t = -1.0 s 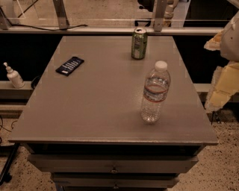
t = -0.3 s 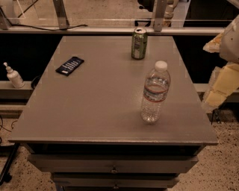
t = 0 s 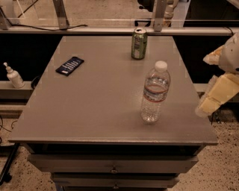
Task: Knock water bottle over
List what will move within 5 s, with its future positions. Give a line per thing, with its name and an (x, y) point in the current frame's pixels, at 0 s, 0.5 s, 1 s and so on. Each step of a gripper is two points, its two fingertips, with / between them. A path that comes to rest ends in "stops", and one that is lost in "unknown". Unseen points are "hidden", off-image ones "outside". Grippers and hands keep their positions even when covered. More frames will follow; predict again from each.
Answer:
clear plastic water bottle: (155, 93) (155, 93) (155, 93) (153, 93) (149, 91) (132, 87) (114, 88) (113, 98) (111, 102) stops
robot gripper with yellow fingers: (204, 60)/(198, 113) (200, 70)/(190, 117) (189, 75)/(177, 116) (167, 72)/(153, 112) (143, 67)/(129, 107) (126, 59)/(108, 95) (112, 54)/(91, 89) (113, 57)/(93, 91) (121, 59)/(101, 94) (146, 53)/(128, 91) (171, 48)/(155, 87)

